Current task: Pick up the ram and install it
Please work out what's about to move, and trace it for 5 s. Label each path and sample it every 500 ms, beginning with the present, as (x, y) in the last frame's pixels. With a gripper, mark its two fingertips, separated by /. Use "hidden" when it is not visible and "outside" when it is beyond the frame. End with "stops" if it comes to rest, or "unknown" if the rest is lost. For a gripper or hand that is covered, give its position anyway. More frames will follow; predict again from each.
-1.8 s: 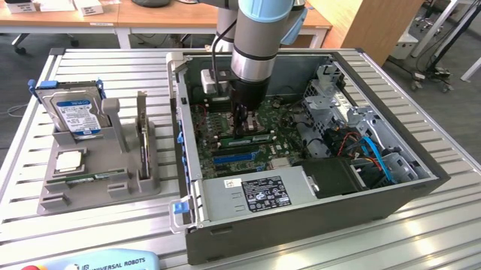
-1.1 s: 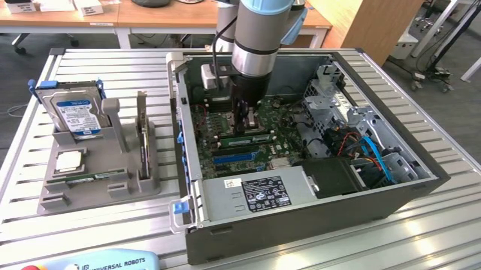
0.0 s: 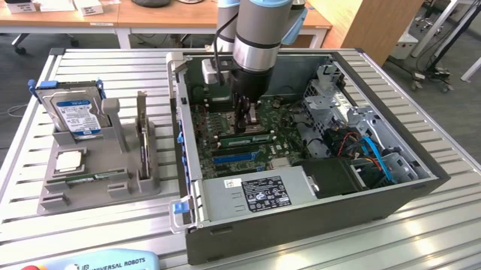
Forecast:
gripper: (239, 131)/(239, 131) (242, 131)/(242, 131) (245, 130)/(245, 130) (249, 130)/(249, 130) stops

